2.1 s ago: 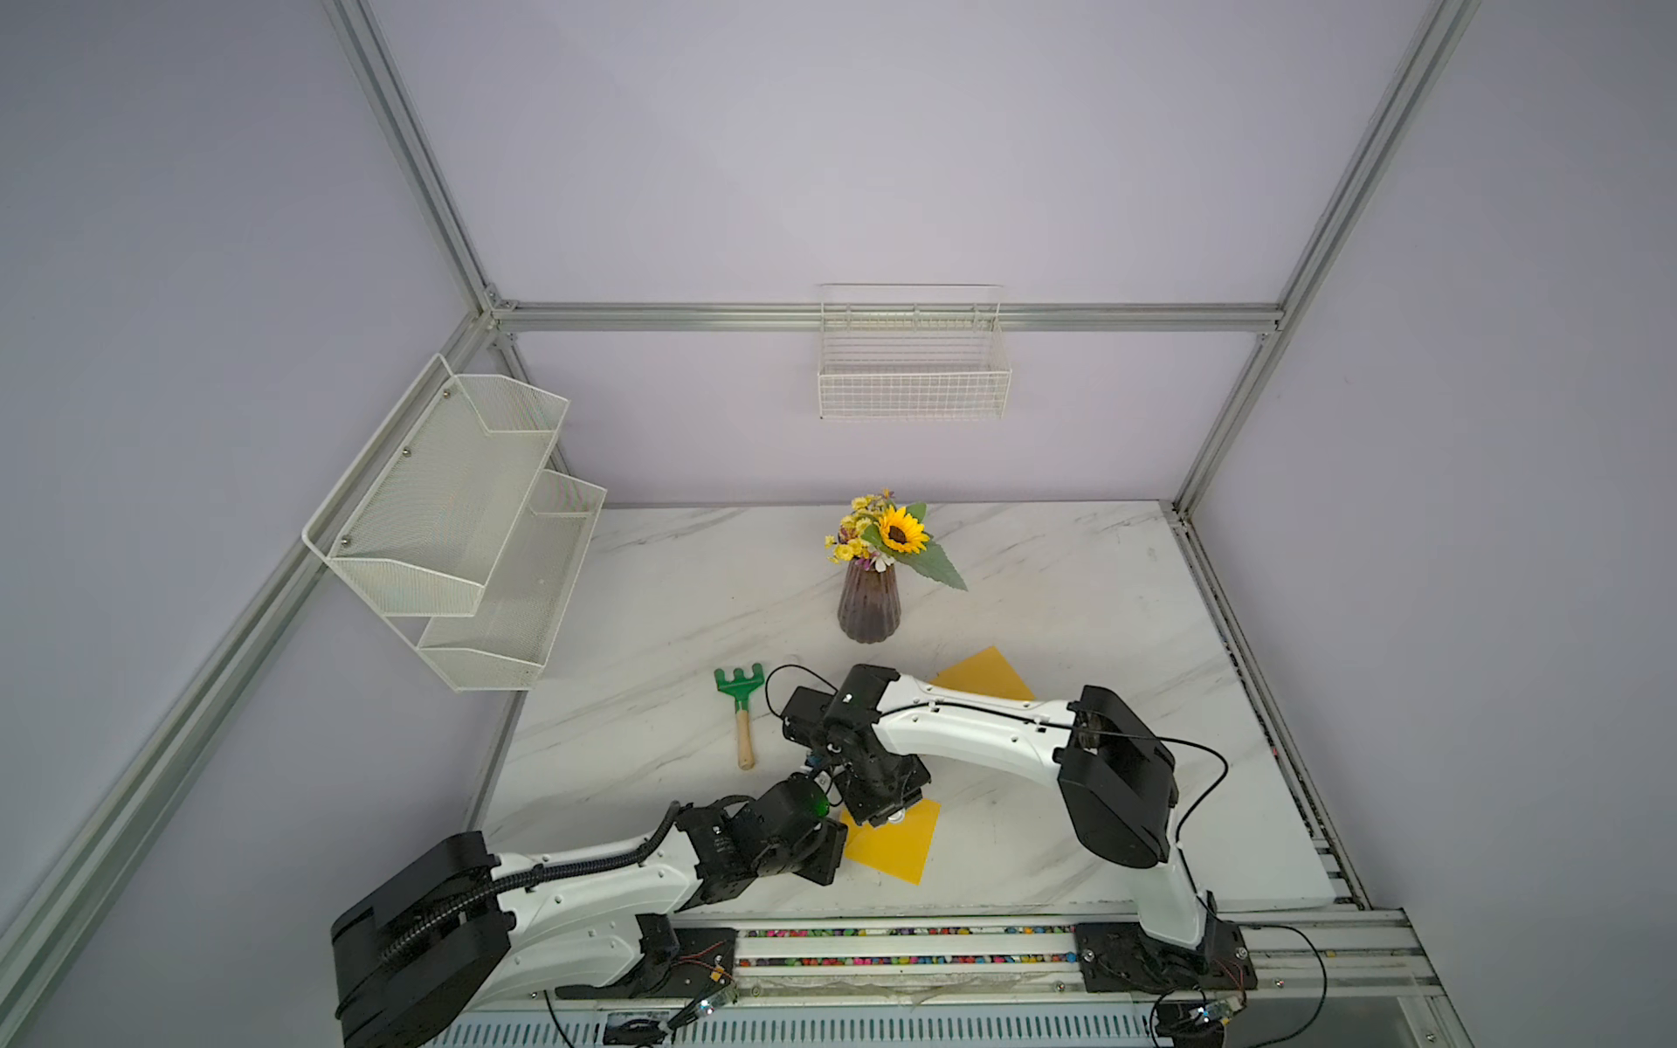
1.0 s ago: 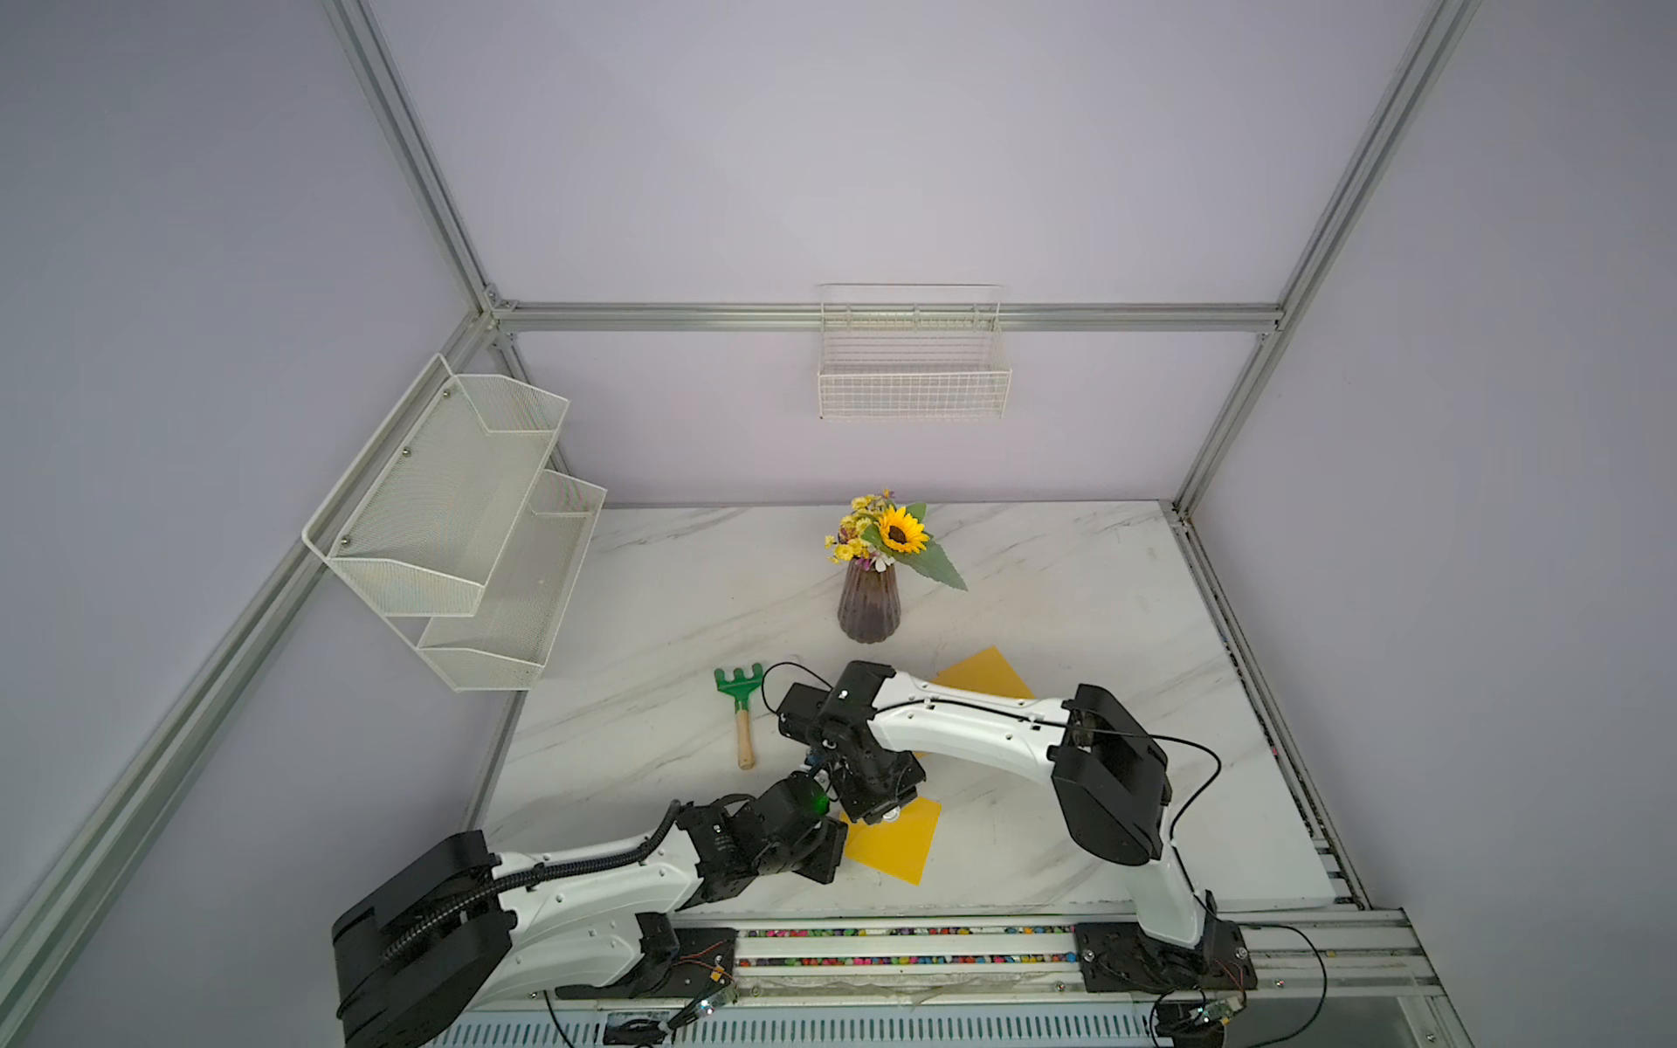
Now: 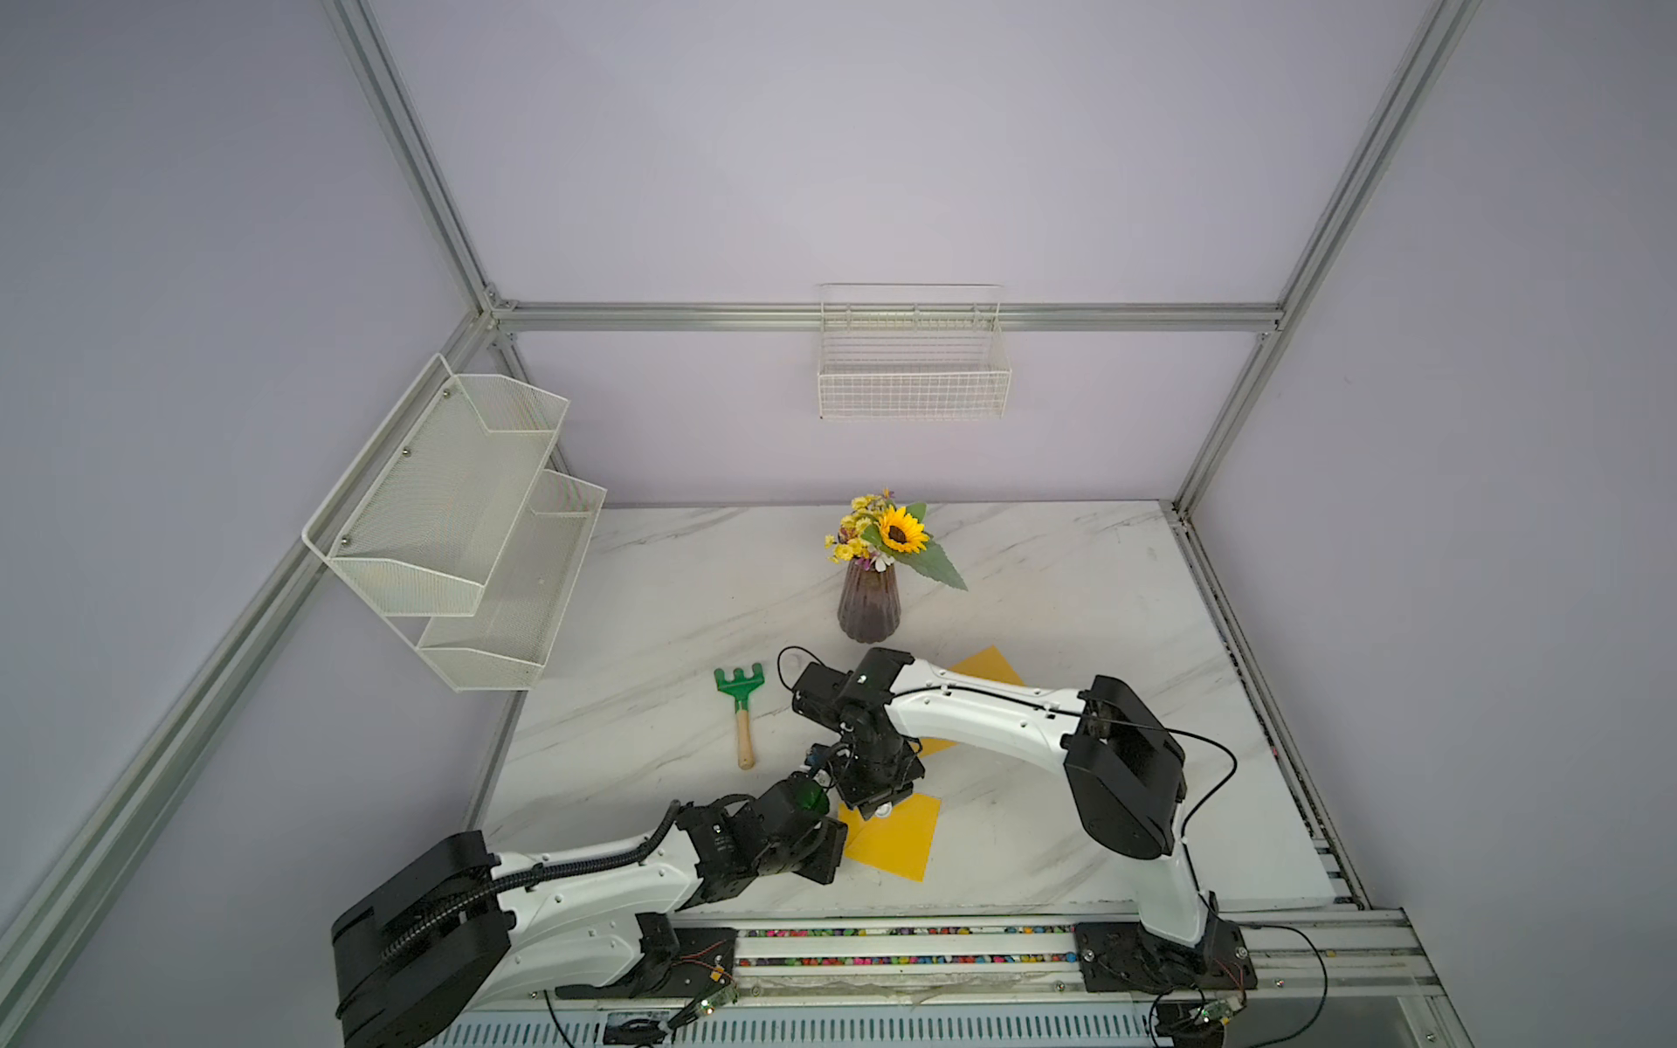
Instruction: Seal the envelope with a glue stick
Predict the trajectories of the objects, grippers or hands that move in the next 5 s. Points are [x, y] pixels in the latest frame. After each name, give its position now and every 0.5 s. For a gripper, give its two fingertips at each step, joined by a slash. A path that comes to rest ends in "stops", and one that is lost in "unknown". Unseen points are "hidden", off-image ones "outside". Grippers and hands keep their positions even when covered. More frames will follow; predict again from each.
robot's right gripper: [865, 817]/[882, 810] [878, 815]/[894, 805] [887, 819]/[903, 809] [867, 833]/[884, 825] [875, 836]/[891, 827] [892, 828]/[908, 817] [870, 831]/[887, 822] [862, 833]/[880, 825] [874, 822]/[891, 813] [877, 814]/[893, 804] [907, 778]/[925, 773]

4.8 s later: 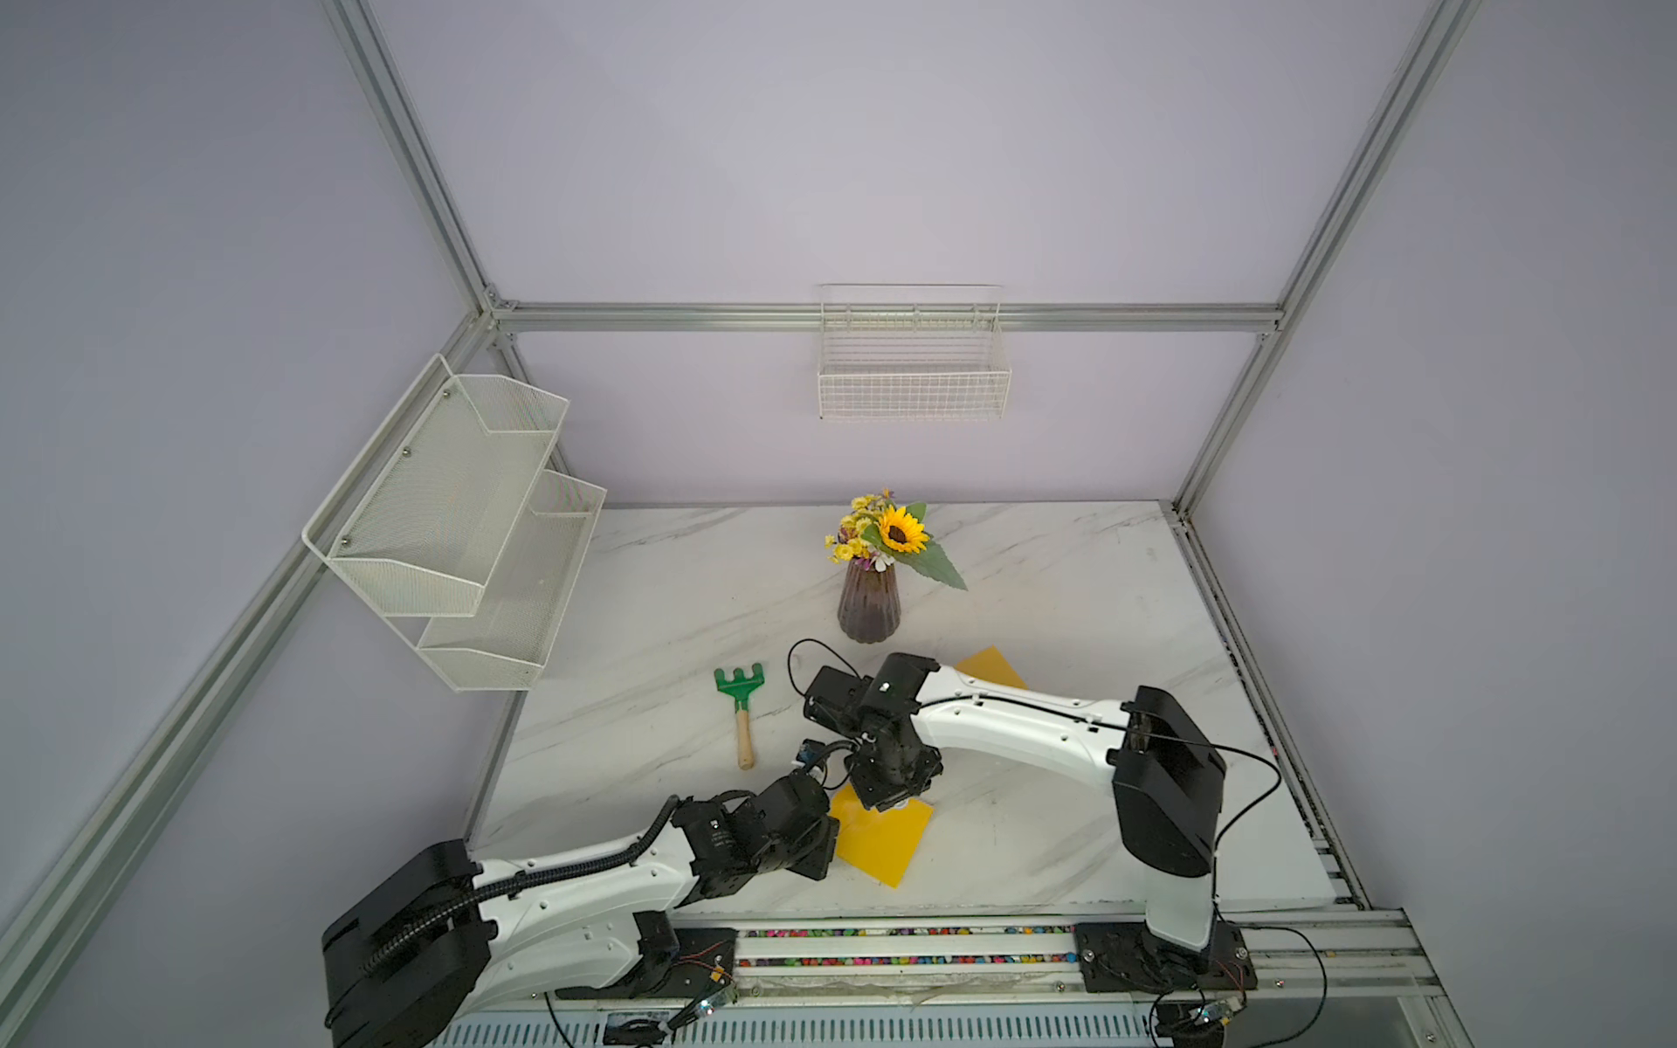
yellow envelope: [878, 833] [859, 823] stops
robot's left gripper: [826, 832]/[828, 832] [806, 801]/[833, 809] [813, 785]/[831, 790] [818, 792]/[828, 795] [819, 787]/[820, 787] [810, 786]/[811, 786] [826, 796]/[828, 797] [828, 797]/[850, 804] [824, 805]/[838, 807] stops
robot's right gripper: [885, 799]/[902, 791] [941, 767]/[959, 763] stops

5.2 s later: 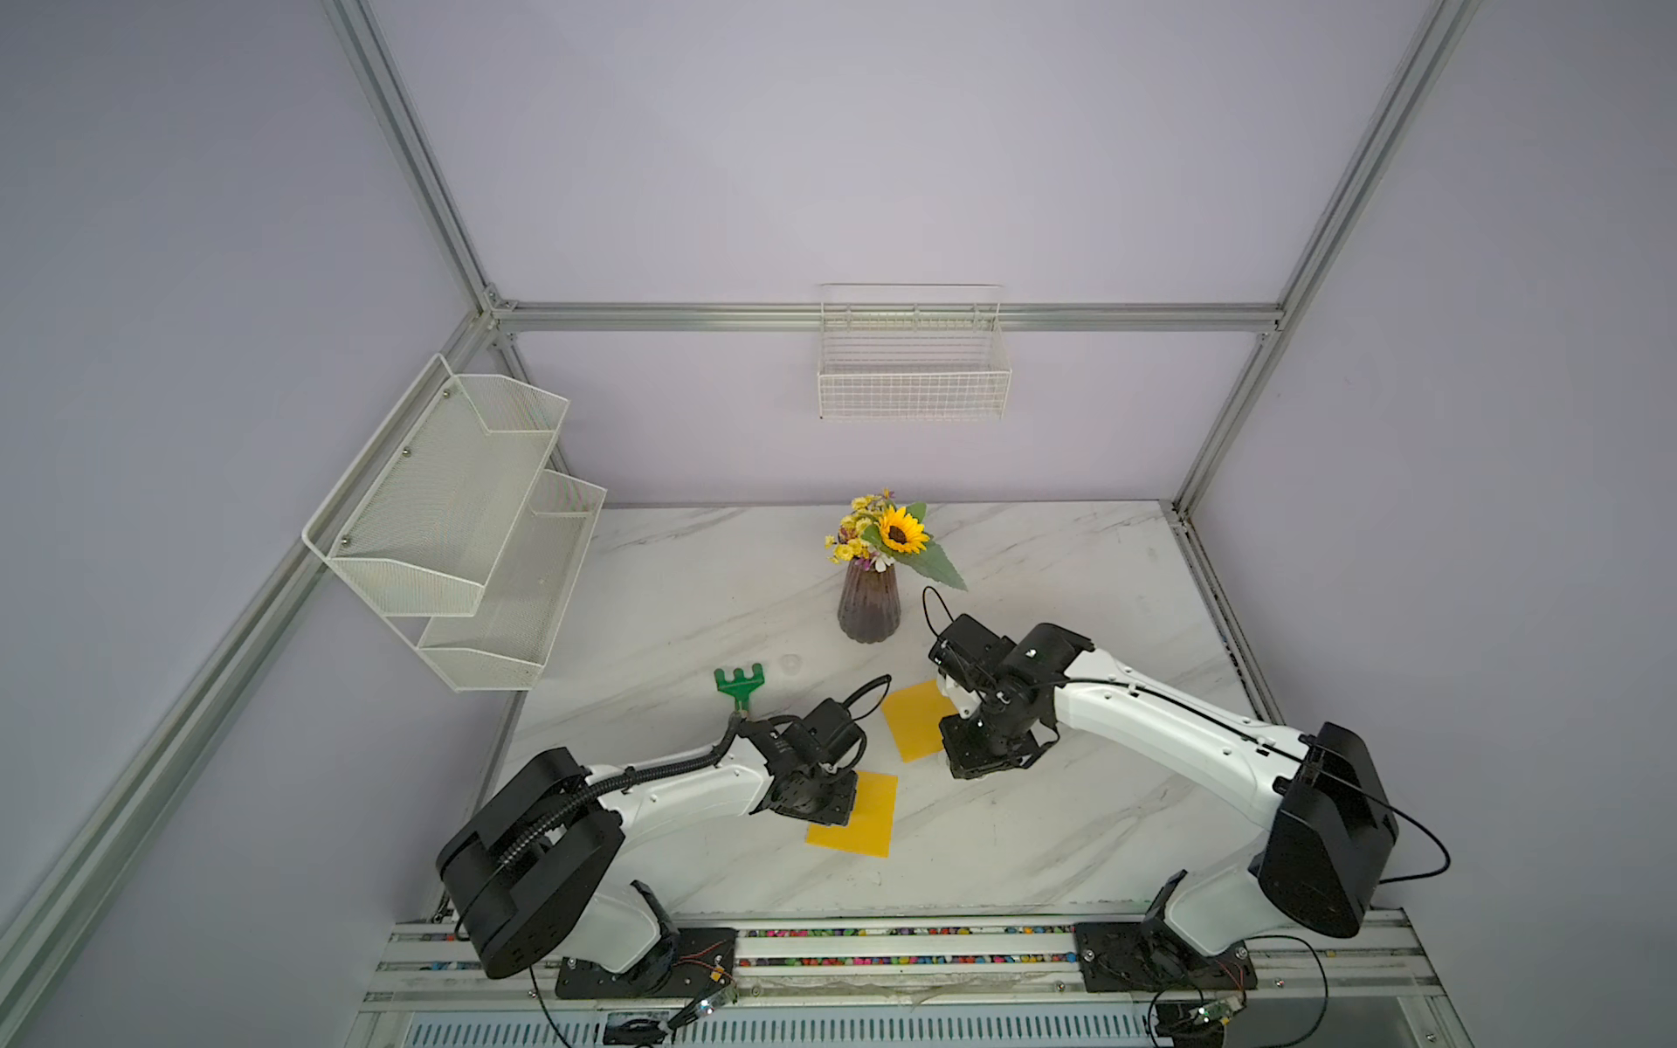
robot's left gripper: [831, 811]/[834, 812] [834, 813]/[841, 815] [826, 800]/[846, 807] [810, 790]/[841, 800] [823, 795]/[835, 800] [829, 801]/[836, 804] [835, 791]/[842, 794] [836, 804]/[841, 806] [842, 792]/[847, 795] [846, 792]/[851, 794] [850, 769]/[855, 771]

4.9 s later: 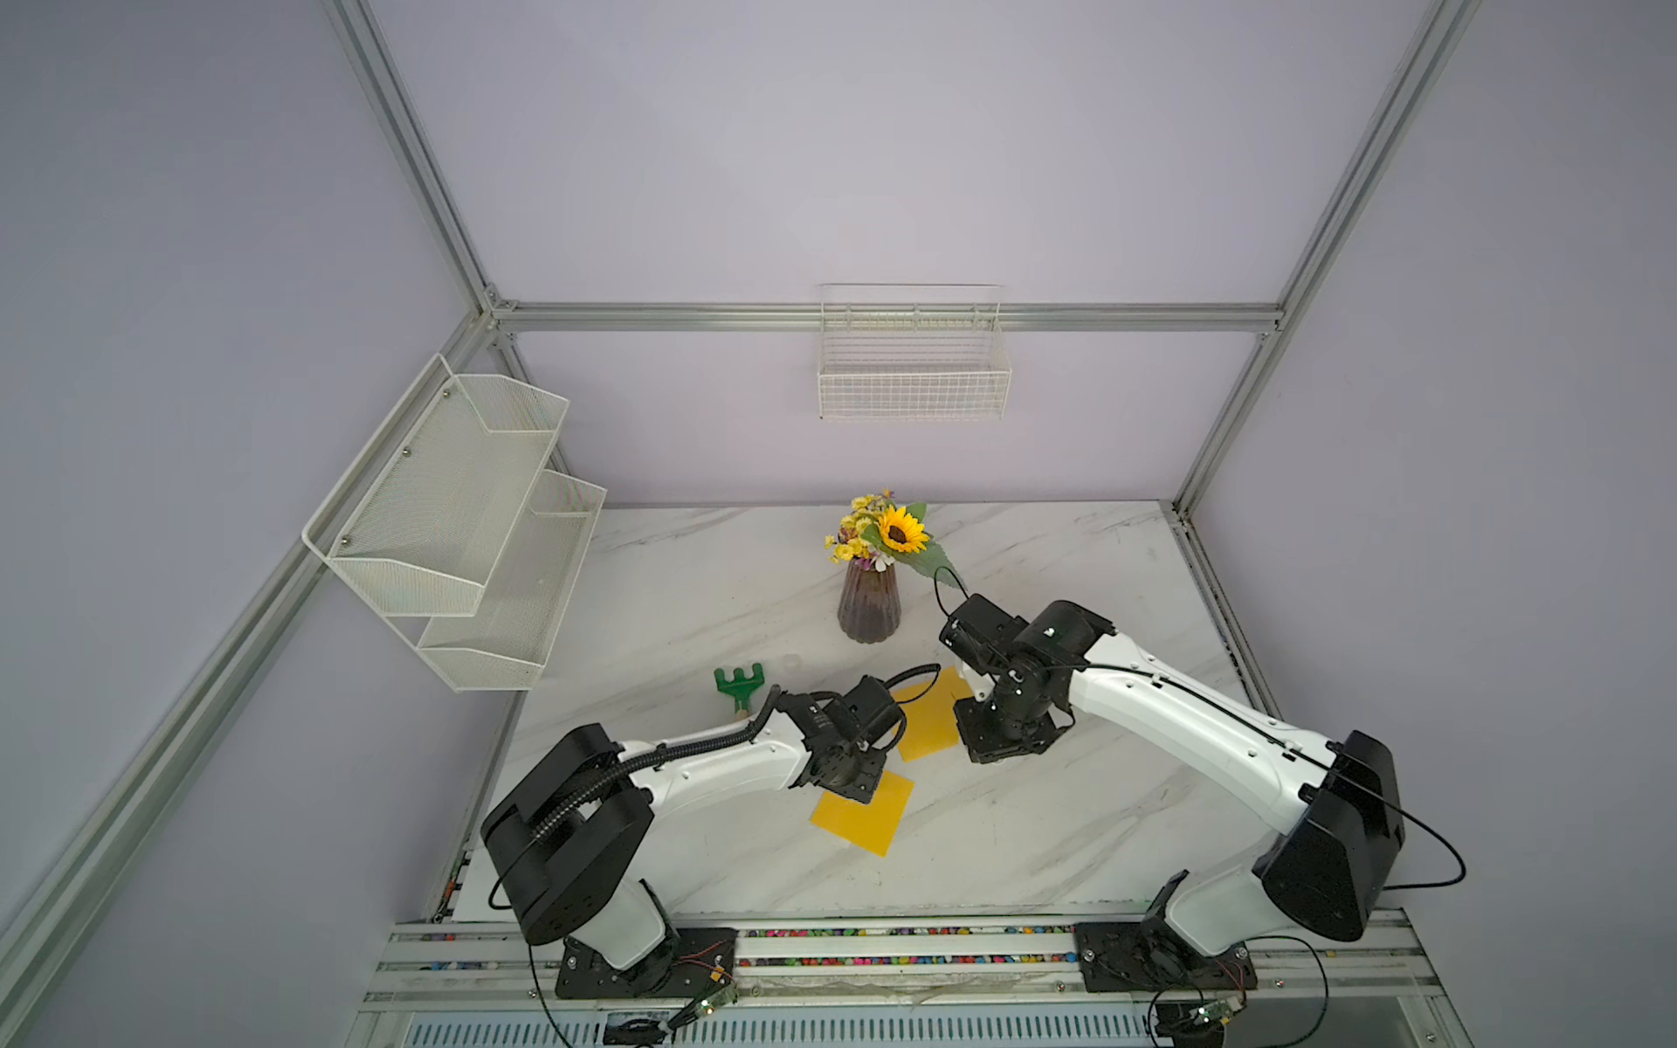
robot's left gripper: [849, 772]/[854, 774] [853, 780]/[857, 782] [857, 765]/[862, 767] [854, 771]/[859, 772] [857, 756]/[862, 758] [854, 753]/[862, 757] [909, 639]/[940, 648] [956, 585]/[980, 587] [941, 541]/[954, 554] [947, 520]/[960, 535] [965, 518]/[974, 528]
robot's right gripper: [974, 756]/[992, 752] [974, 756]/[993, 753] [975, 757]/[993, 753] [976, 758]/[994, 754] [977, 758]/[995, 755] [979, 755]/[997, 751] [952, 658]/[970, 654] [962, 566]/[978, 557] [965, 539]/[982, 524] [954, 546]/[969, 529] [950, 554]/[964, 535]

